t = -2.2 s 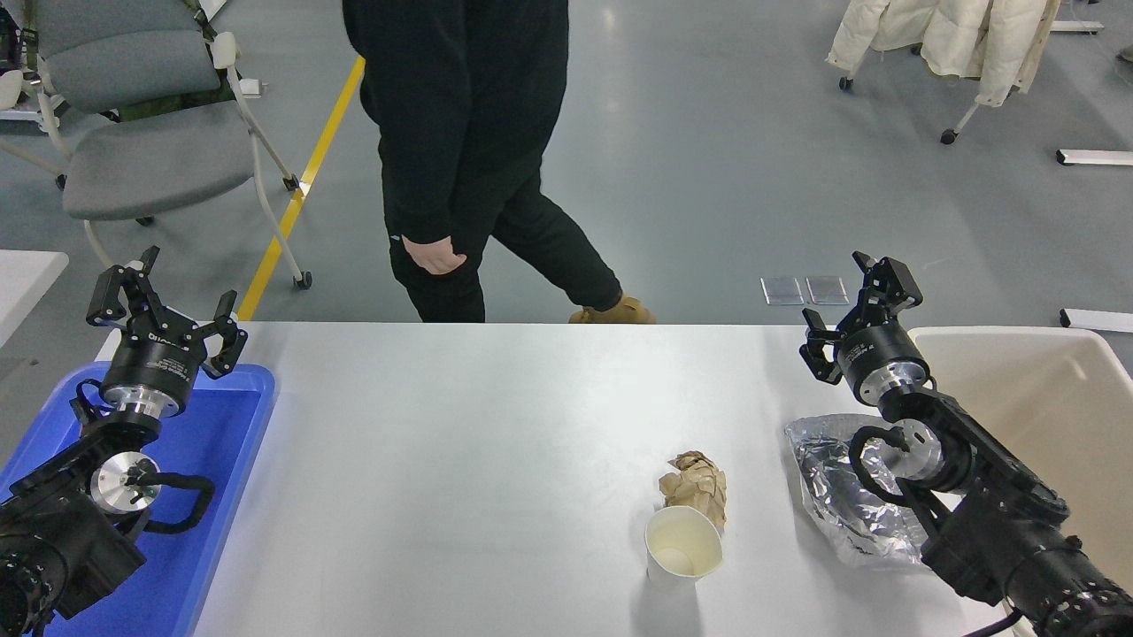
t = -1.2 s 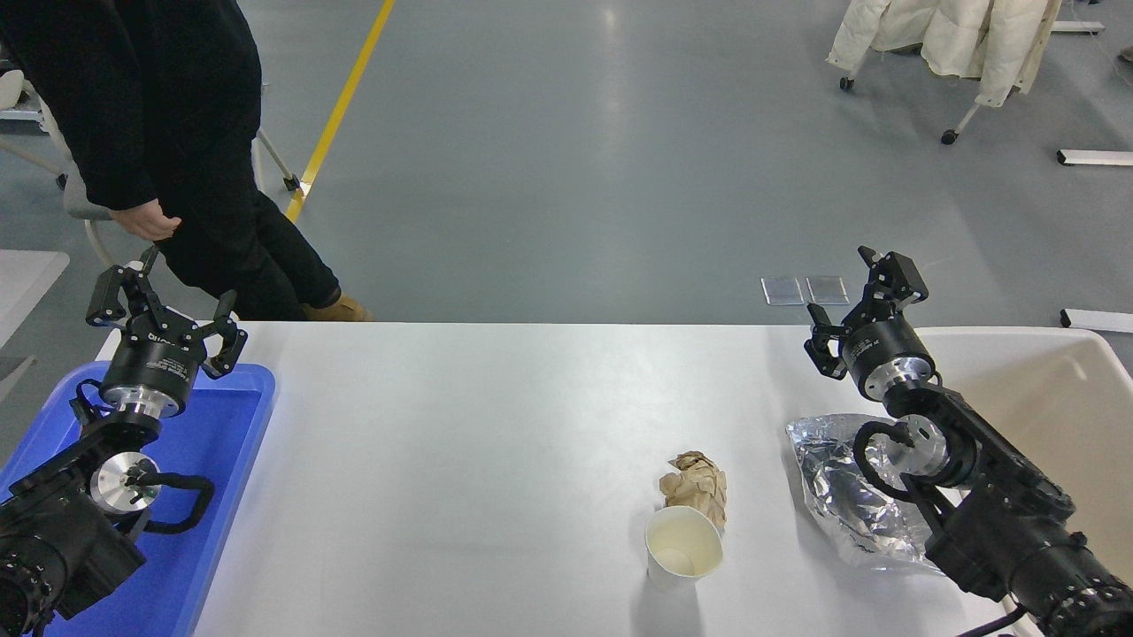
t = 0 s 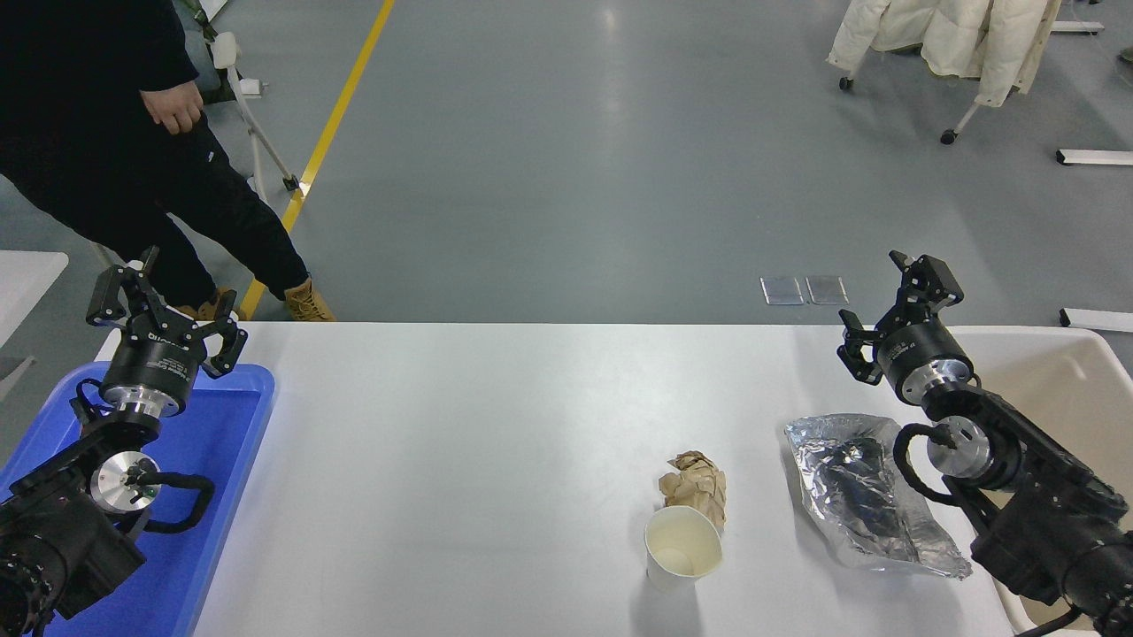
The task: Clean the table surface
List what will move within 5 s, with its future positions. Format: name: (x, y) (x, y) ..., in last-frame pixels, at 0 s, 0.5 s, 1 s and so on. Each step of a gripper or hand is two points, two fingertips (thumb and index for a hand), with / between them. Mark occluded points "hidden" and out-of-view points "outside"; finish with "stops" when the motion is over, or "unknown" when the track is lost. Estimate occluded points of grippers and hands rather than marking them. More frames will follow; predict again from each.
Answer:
bystander's left hand: (202, 108)/(188, 129) (218, 97)/(207, 117) outside outside outside outside outside outside outside outside outside
robot's right gripper: (896, 248)/(849, 302) (851, 241)/(832, 304) (832, 342)/(853, 397) (829, 433)/(861, 490) (803, 546)/(840, 610) (725, 531)/(755, 595) (692, 517)/(719, 578) (678, 532)/(705, 584) (677, 542)/(702, 581) (682, 548)/(700, 574) (693, 565)/(693, 565)

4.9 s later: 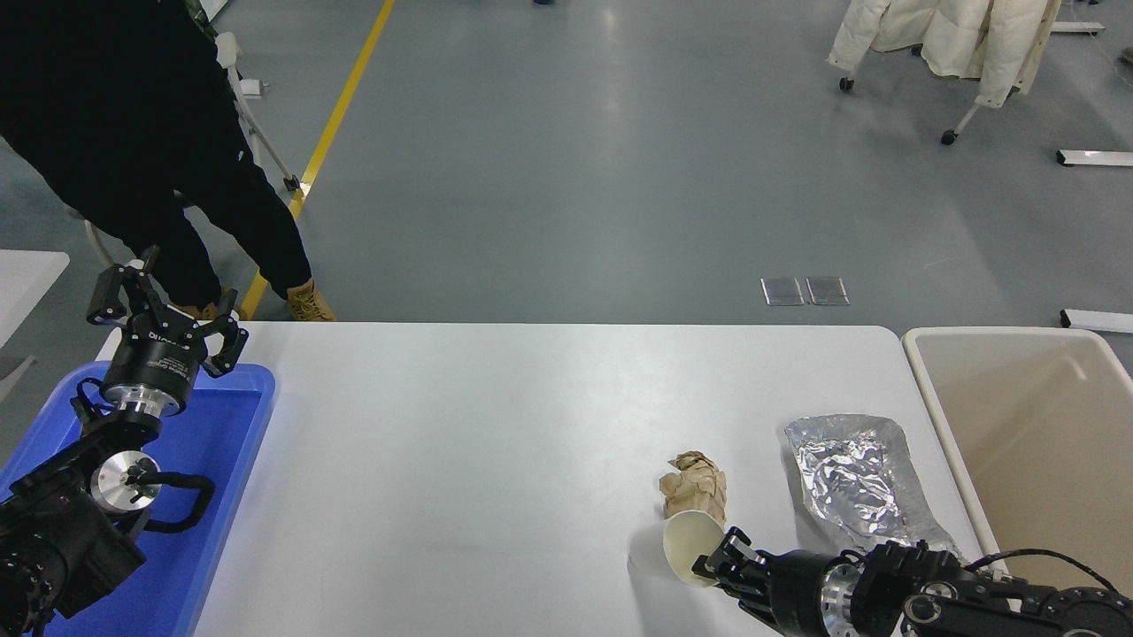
white paper cup: (685, 549) (686, 551) (709, 539) (810, 500) (938, 436) (1027, 429) (1082, 399) (1097, 410) (1093, 460) (1041, 476) (1025, 471)
robot's right gripper: (693, 564)/(693, 564) (694, 566)/(694, 566) (708, 556)/(708, 556) (822, 510)/(822, 510) (962, 449)/(962, 449) (1049, 446)/(1049, 446) (1114, 419)/(1114, 419) (1118, 435)/(1118, 435) (1102, 490)/(1102, 490) (1038, 491)/(1038, 491) (1028, 451)/(1061, 515)

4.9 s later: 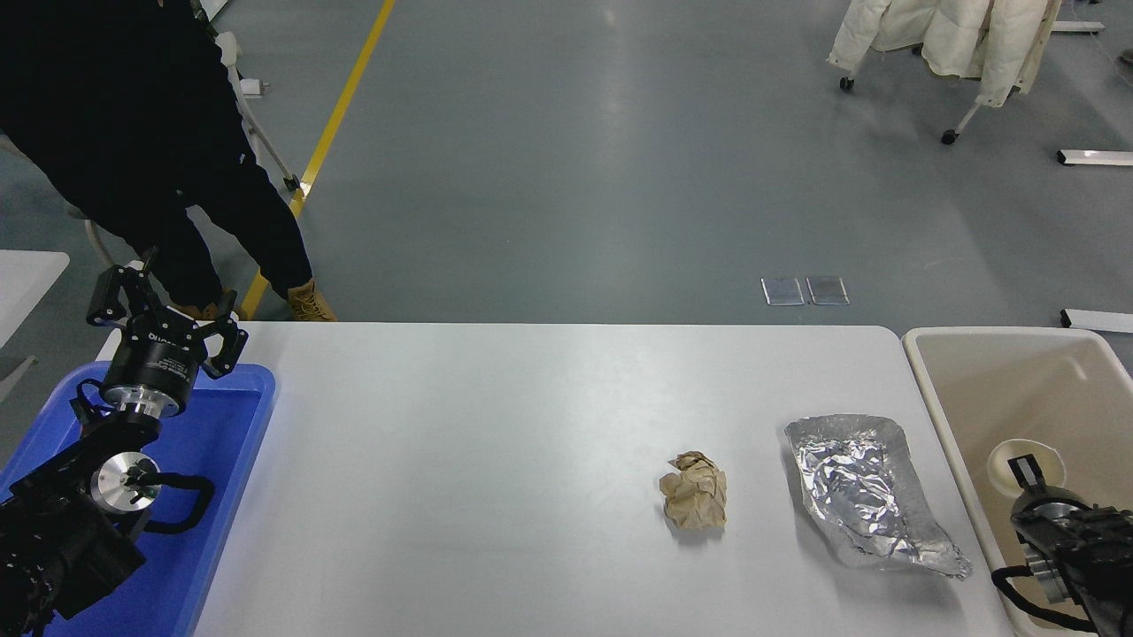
bystander's left hand: outside outside outside outside outside outside outside outside (206, 54)/(202, 73) (150, 80)/(157, 107) (28, 18)/(27, 39)
robot's right gripper: (1024, 461)/(1048, 507) (1058, 442)/(1091, 508) (1087, 381)/(1089, 450) (1038, 320)/(988, 380) (939, 266)/(870, 312) (870, 252)/(804, 293) (834, 260)/(783, 309) (828, 271)/(777, 318) (829, 290)/(774, 335) (844, 279)/(833, 333) (856, 360)/(891, 389)

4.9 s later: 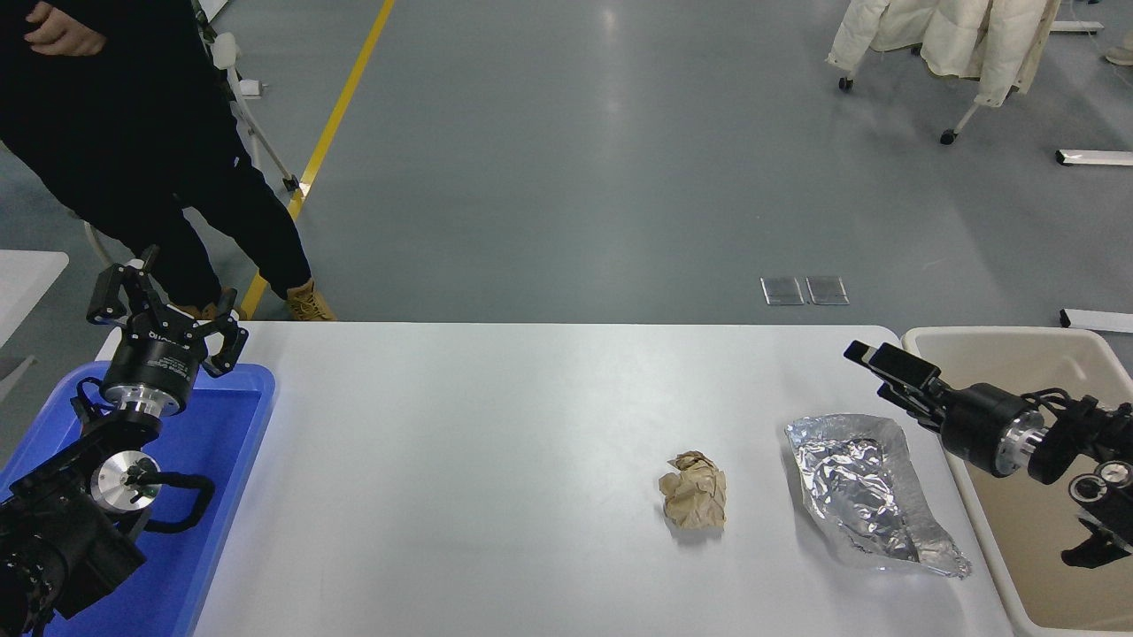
silver foil bag: (869, 494) (869, 494) (869, 494) (869, 494) (869, 494) (858, 492) (862, 479) (919, 428) (1020, 359) (1074, 316) (1097, 311)
robot's right gripper: (848, 349)/(879, 383) (889, 444)/(940, 461) (899, 488)/(955, 502) (877, 480)/(930, 497) (866, 479)/(897, 489) (878, 491)/(878, 491) (884, 481)/(884, 481) (939, 422)/(939, 422) (1057, 360)/(1057, 360) (1114, 321)/(1114, 321) (1129, 319)/(1129, 319)

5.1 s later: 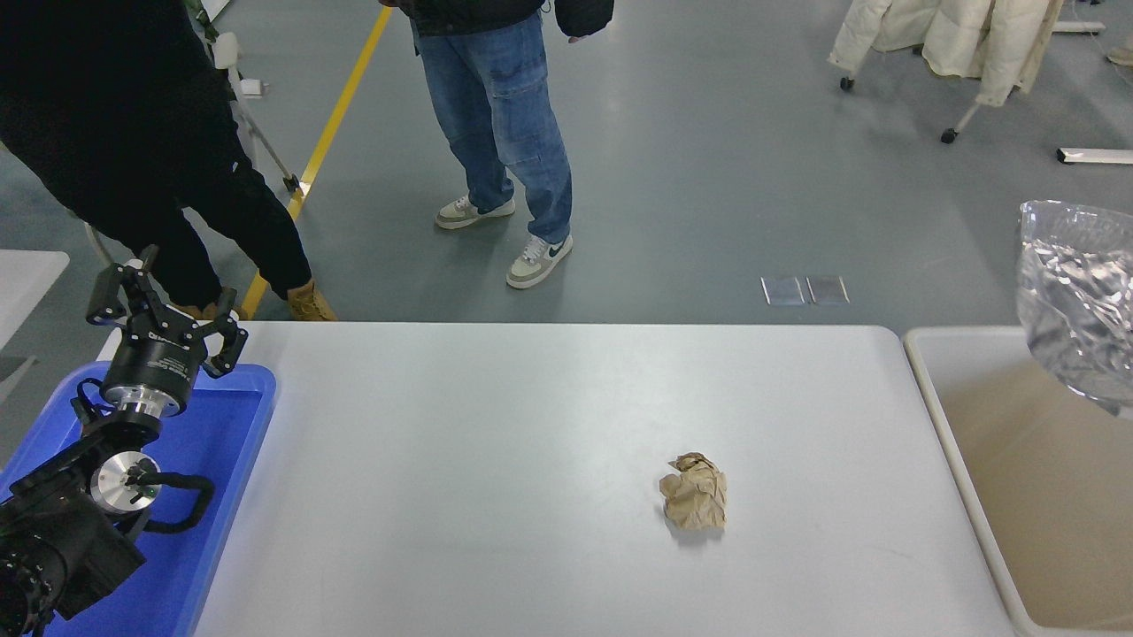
silver foil bag: (1101, 310) (1126, 332) (1102, 395) (1103, 420) (1055, 448) (988, 481) hidden hidden hidden hidden hidden
bystander's left hand: outside outside outside outside outside (257, 89)/(266, 99) (217, 107)/(231, 120) (199, 113)/(213, 128) (182, 119)/(197, 136) (216, 115)/(231, 127) (177, 107)/(194, 122)
robot's right gripper: outside outside outside outside (1129, 426)/outside outside outside (1098, 286)/(1034, 343) (968, 259)/(897, 300) (886, 253)/(826, 297) (854, 260)/(803, 308)

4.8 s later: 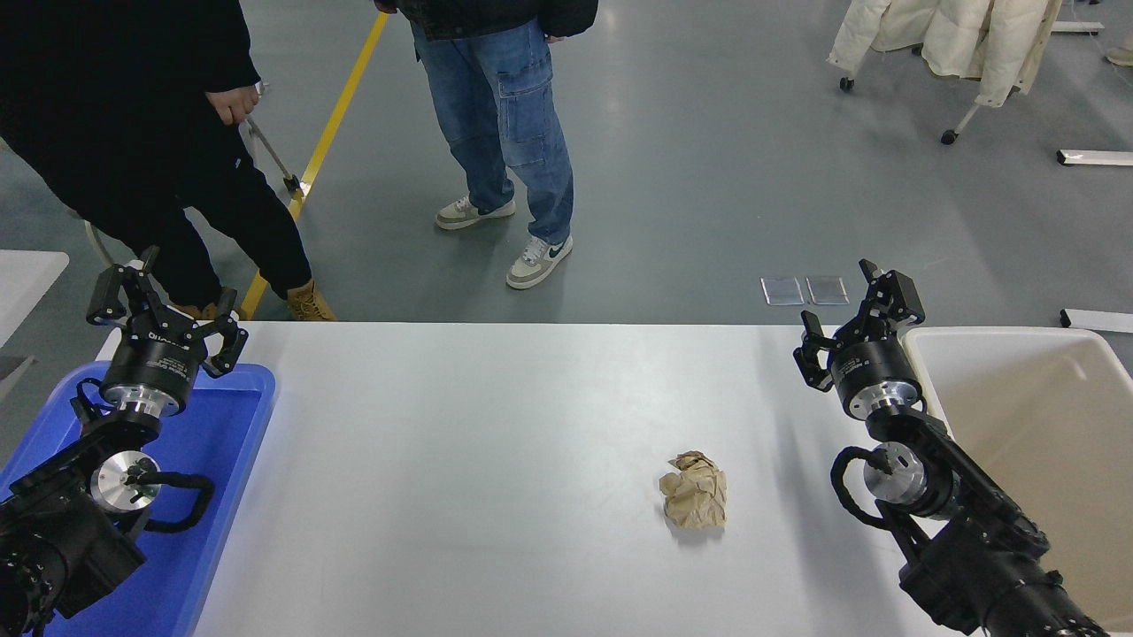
crumpled brown paper: (694, 492) (694, 492) (694, 492) (694, 492) (694, 492) (694, 492) (691, 491) (687, 486) (703, 465) (760, 411) (884, 357)
bystander's left hand: (218, 111)/(228, 124) (120, 101)/(146, 119) (102, 77)/(119, 95) (187, 67)/(207, 75) (148, 21)/(163, 31) (135, 6)/(139, 19) stops
robot's right gripper: (859, 261)/(807, 308) (852, 253)/(799, 300) (840, 263)/(802, 316) (752, 360)/(782, 385) (691, 462)/(736, 452) (689, 482)/(736, 466) (664, 496)/(711, 481) (680, 490)/(680, 490) (688, 474)/(688, 474) (749, 411)/(749, 411) (884, 359)/(884, 359)

